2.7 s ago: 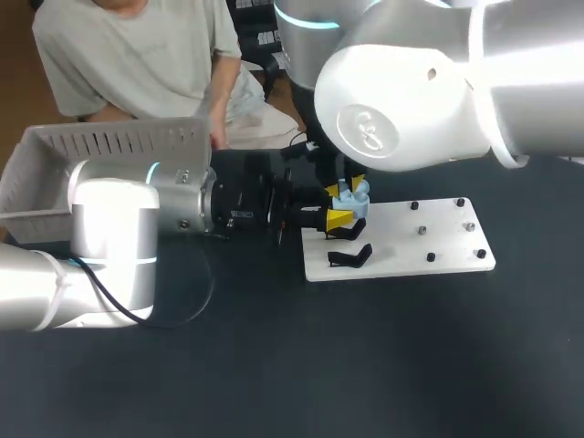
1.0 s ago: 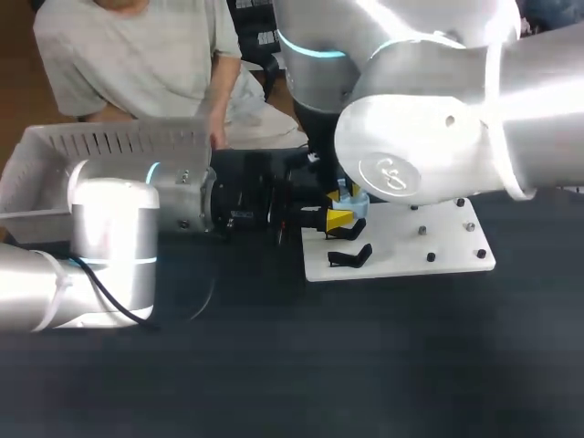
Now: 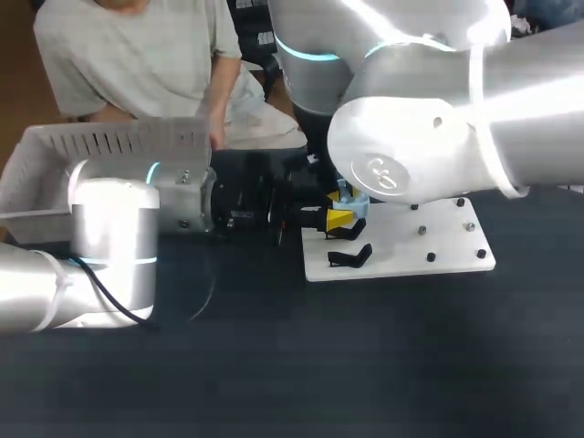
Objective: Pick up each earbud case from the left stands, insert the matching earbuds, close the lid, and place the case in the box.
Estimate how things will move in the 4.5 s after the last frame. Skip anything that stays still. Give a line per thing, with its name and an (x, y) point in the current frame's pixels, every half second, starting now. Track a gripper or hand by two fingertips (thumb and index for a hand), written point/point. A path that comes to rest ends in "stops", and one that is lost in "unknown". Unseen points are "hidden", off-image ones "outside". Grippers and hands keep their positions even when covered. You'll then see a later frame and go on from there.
light blue earbud case: (350, 201) (350, 201) (350, 201) (350, 201) (350, 201) (350, 204) (334, 200) (258, 179) (181, 159) (135, 146)
hand on the right: (211, 141)/(217, 151) (211, 141)/(217, 151) (211, 141)/(217, 151) (212, 140)/(219, 150) (212, 140)/(220, 150) (212, 140)/(221, 149) (214, 139)/(226, 148) (224, 133)/(232, 144) (233, 126)/(238, 139) (238, 122)/(241, 137)
robot's left gripper: (353, 201)/(352, 213) (353, 201)/(352, 213) (353, 201)/(352, 213) (353, 201)/(352, 213) (353, 201)/(352, 213) (353, 201)/(352, 213) (343, 197)/(343, 208) (228, 179)/(230, 189) (136, 155)/(141, 162) (124, 137)/(136, 152)
robot's right gripper: (342, 197)/(352, 193) (342, 199)/(352, 195) (320, 186)/(370, 172) (360, 159)/(420, 159) (360, 174)/(419, 174) (360, 185)/(421, 185) (394, 147)/(458, 157) (416, 150)/(480, 163) stops

